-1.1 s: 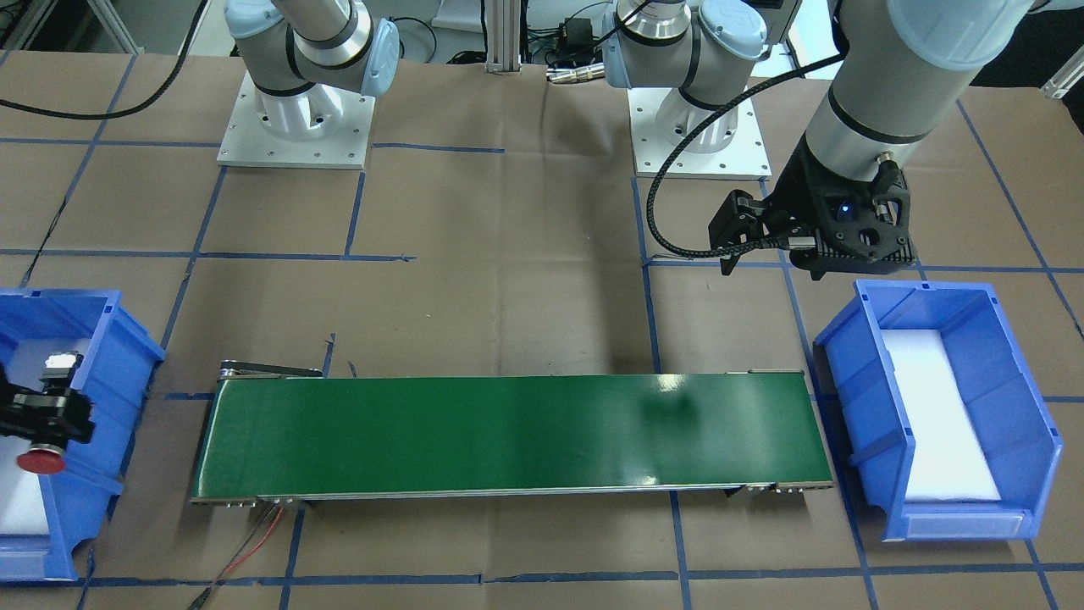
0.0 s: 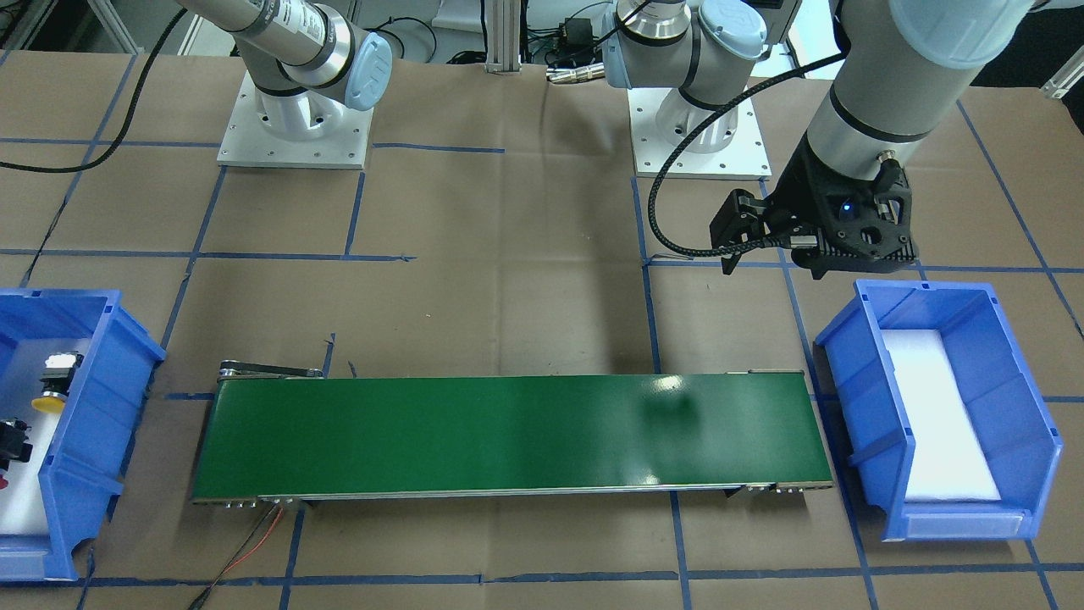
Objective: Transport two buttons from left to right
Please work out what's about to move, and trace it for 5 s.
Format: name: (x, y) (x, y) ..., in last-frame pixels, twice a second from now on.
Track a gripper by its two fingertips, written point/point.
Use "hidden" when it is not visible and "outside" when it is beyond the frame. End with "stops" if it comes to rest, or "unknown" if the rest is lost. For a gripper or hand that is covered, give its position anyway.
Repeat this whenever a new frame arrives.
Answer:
red push button: (2, 457) (13, 460) (24, 463) stops
robot's right gripper: (21, 453)/outside (42, 457)/(10, 459) (52, 455)/outside (14, 435)/outside (62, 382)/outside (202, 317)/(109, 315) (293, 230)/(209, 224) (300, 222)/(217, 217) stops

